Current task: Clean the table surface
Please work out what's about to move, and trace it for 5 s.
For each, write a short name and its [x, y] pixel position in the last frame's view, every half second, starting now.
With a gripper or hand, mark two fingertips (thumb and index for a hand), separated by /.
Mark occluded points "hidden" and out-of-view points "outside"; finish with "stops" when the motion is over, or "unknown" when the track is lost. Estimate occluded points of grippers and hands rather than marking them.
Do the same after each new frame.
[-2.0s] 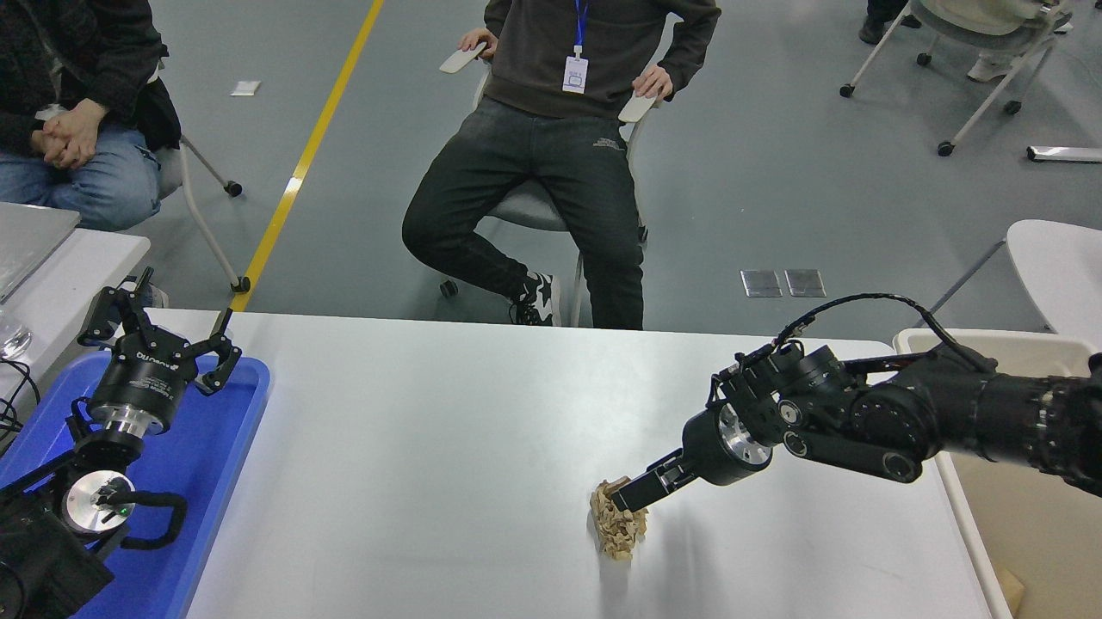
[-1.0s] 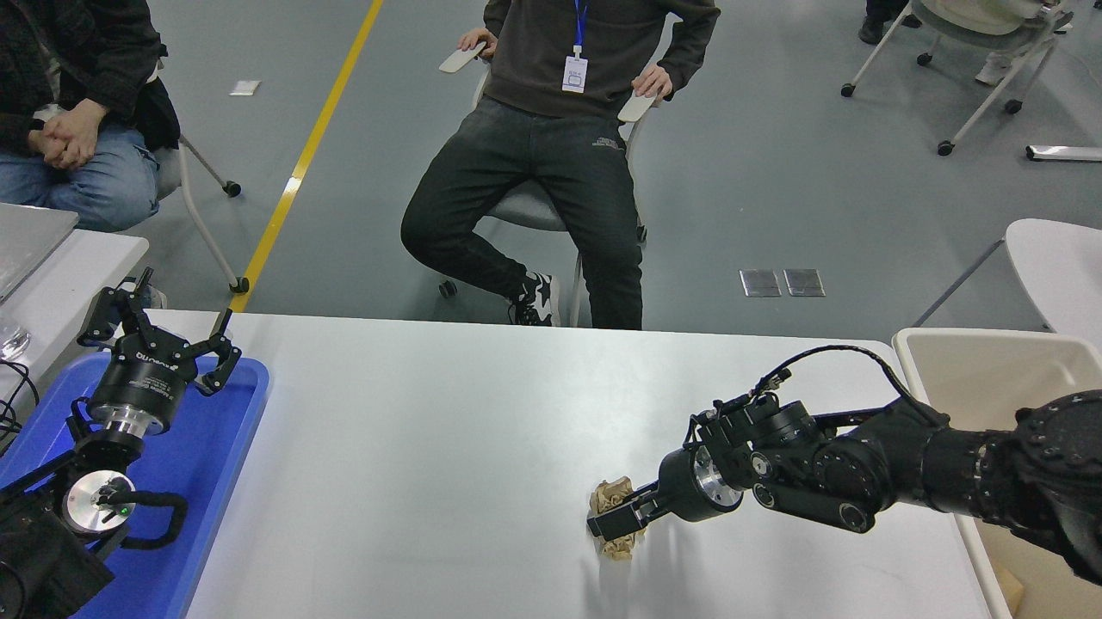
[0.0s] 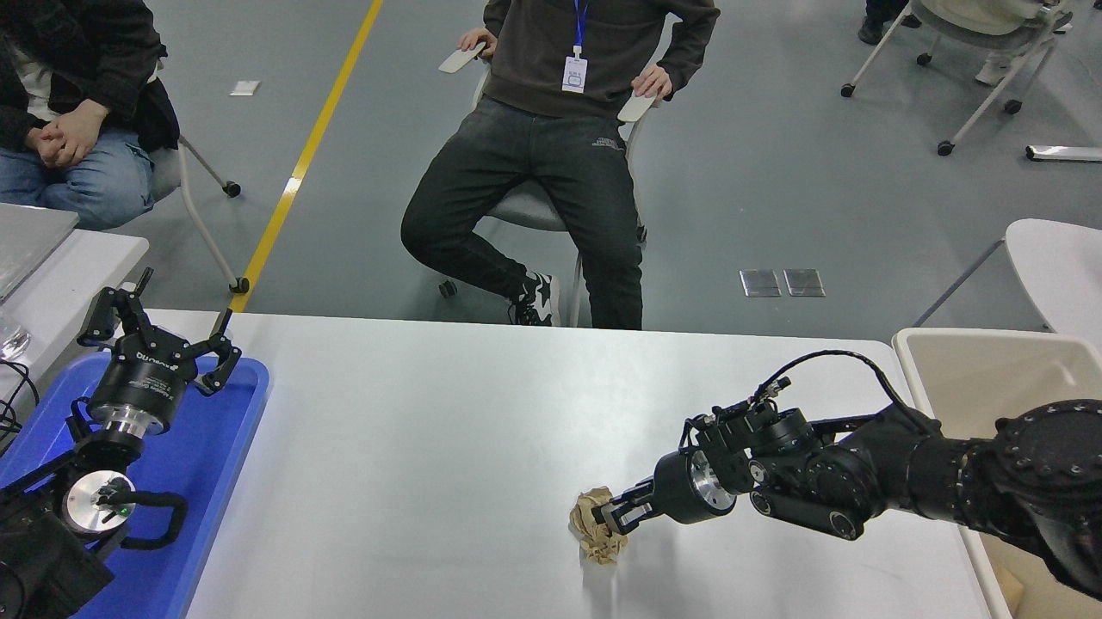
crumpled brown paper ball: [598, 524] [586, 477] [569, 417] [582, 326] [657, 257] [783, 217] [997, 262] [1090, 381] [1093, 442] [1049, 480] [1062, 480]
left hand of person with lanyard: [482, 50]/[463, 48] [482, 50]/[463, 48] [482, 50]/[463, 48] [476, 50]/[458, 58] [474, 68]/[455, 82] [476, 68]/[459, 80] [487, 17]/[470, 26] [492, 30]/[475, 30] [487, 55]/[472, 62] [482, 87]/[466, 106] [473, 53]/[455, 65]
right hand of person with lanyard: [634, 86]/[642, 96] [634, 86]/[642, 96] [634, 86]/[642, 96] [629, 96]/[636, 106] [615, 107]/[626, 122] [609, 99]/[625, 117] [630, 41]/[649, 62] [635, 50]/[651, 71] [634, 81]/[647, 101] [628, 110]/[640, 122] [610, 84]/[620, 95]
left hand of onlooker in jeans: [59, 138]/[60, 160] [48, 132]/[48, 157] outside outside outside outside [18, 146]/[24, 170] [72, 134]/[76, 155] [84, 131]/[88, 151] [47, 139]/[50, 162] outside
right hand of onlooker in jeans: [45, 129]/[48, 156] [34, 124]/[35, 151] [2, 137]/[2, 168] outside outside outside [11, 139]/[15, 168] [62, 119]/[69, 146] [74, 117]/[83, 143] [40, 127]/[45, 156] outside
robot's right gripper: [594, 522]/[594, 522] [585, 485]/[585, 485] [569, 420]/[569, 420] [576, 343]/[576, 343] [614, 259]/[614, 259] [788, 195]/[788, 195] [987, 244]/[987, 244] outside outside [1072, 479]/[1072, 479] [1079, 457]/[1100, 507]

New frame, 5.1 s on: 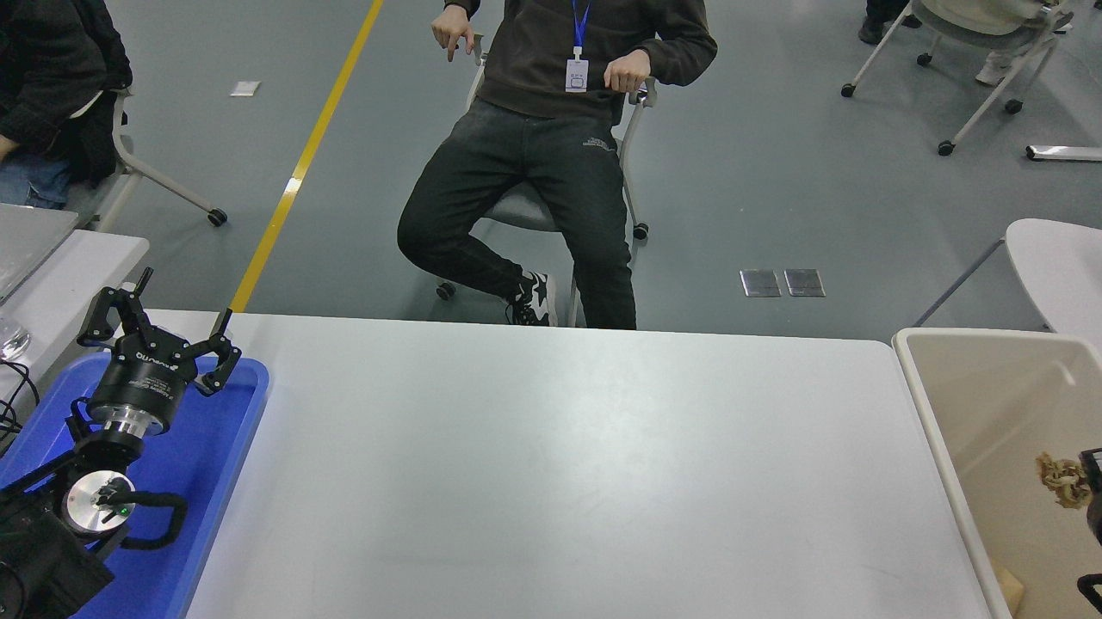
left hand of person with lanyard: [472, 46]/[453, 57] [462, 65]/[444, 75] [460, 82]/[444, 96] [460, 85]/[446, 99] [460, 86]/[446, 100] [461, 87]/[447, 100] [476, 93]/[463, 107] [494, 97]/[483, 109] [513, 99]/[503, 109] [537, 121]/[528, 131] [558, 150]/[548, 162]
right hand of person with lanyard: [606, 79]/[616, 89] [592, 118]/[601, 132] [596, 114]/[604, 129] [601, 70]/[612, 84] [593, 109]/[604, 122] [598, 115]/[606, 128] [621, 108]/[629, 119] [641, 90]/[650, 100] [655, 78]/[663, 88] [684, 101]/[693, 113] [716, 140]/[725, 152]
robot's right gripper: [1085, 452]/outside [1091, 441]/outside [1086, 381]/outside [1094, 246]/[1070, 312] [1095, 173]/[1050, 239] [1089, 130]/[1037, 198] [1072, 125]/[1002, 186] [990, 145]/[916, 197] [910, 226]/[848, 273] [913, 246]/[851, 290] [925, 247]/[862, 289]

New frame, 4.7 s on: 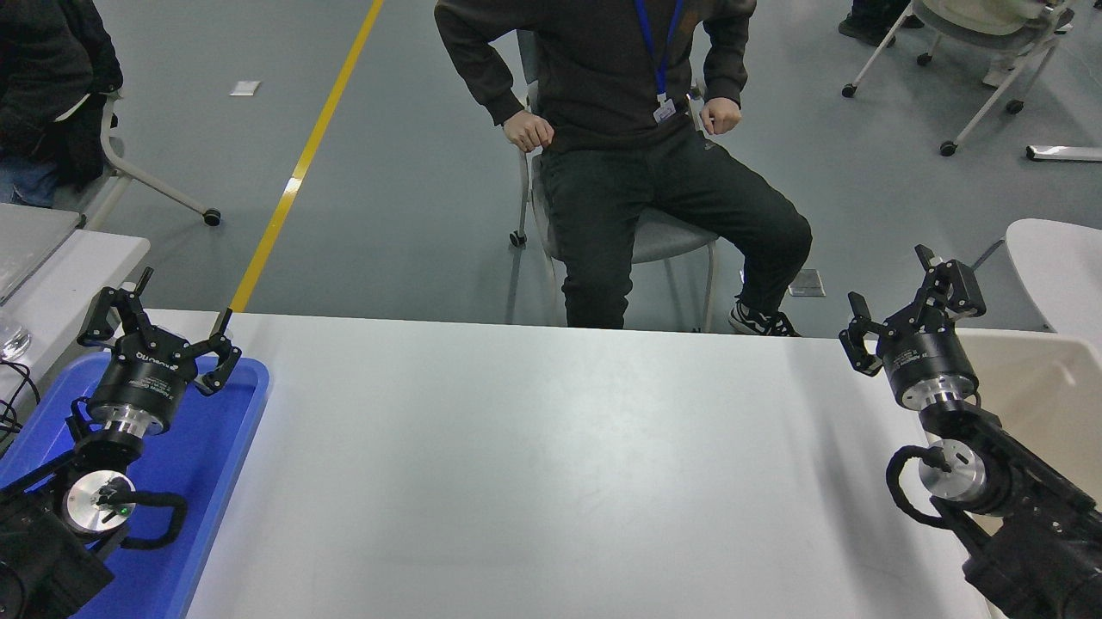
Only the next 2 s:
left hand of person with lanyard: [551, 138]/[541, 148] [558, 160]/[548, 172] [558, 174]/[548, 186] [563, 186]/[553, 198] [572, 199]/[561, 212]
right hand of person with lanyard: [704, 120]/[715, 132] [720, 150]/[730, 162] [743, 168]/[754, 181] [811, 203]/[827, 220] [875, 248]/[897, 267]

